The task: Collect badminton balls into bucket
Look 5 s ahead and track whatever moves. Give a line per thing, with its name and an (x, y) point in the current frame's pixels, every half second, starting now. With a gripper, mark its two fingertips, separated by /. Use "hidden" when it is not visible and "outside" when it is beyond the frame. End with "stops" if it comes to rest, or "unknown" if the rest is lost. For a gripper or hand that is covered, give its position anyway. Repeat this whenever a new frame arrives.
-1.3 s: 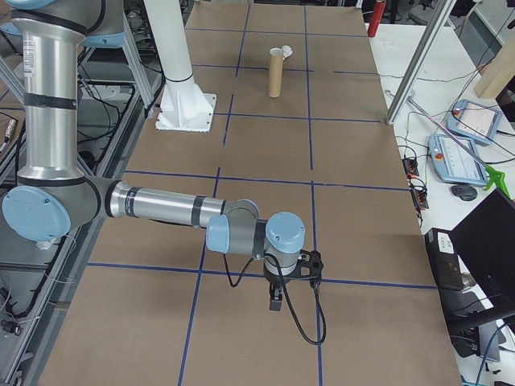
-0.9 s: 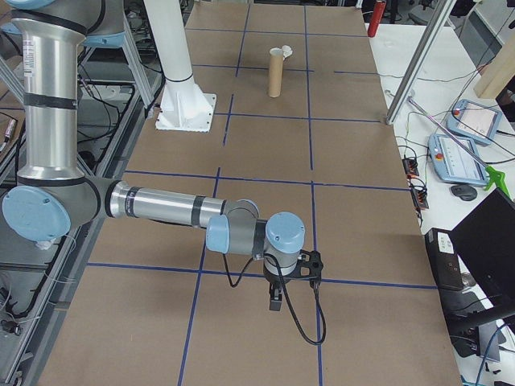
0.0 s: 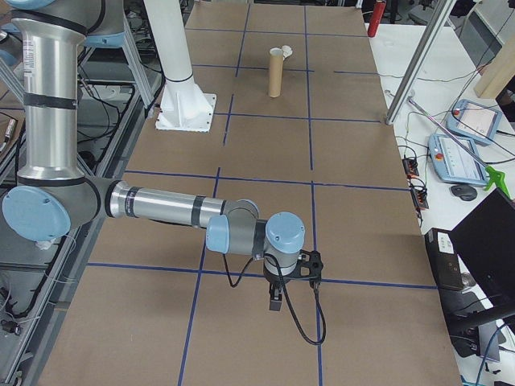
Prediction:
right gripper (far, black): outside outside outside (293, 29)/(298, 27) (290, 37)/(294, 36) (288, 44)/(291, 42) (287, 50)/(289, 48) (286, 51)/(287, 48) (285, 51)/(286, 49) (286, 49)/(287, 47) (290, 45)/(291, 43)

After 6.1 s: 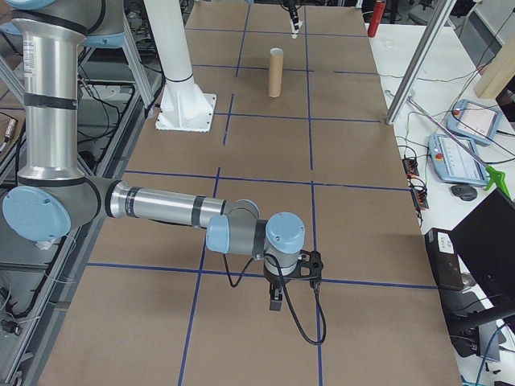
white shuttlecock: (295, 28) (289, 32) (282, 35) (278, 39) (277, 44) (277, 50) stops
right gripper (far, black): (296, 29)/(297, 27) (291, 32)/(292, 30) (285, 36)/(287, 33) (282, 40)/(284, 37) (283, 45)/(285, 42) (284, 51)/(286, 47) (289, 45)/(290, 42) (296, 30)/(298, 27) (300, 22)/(302, 19) outside outside

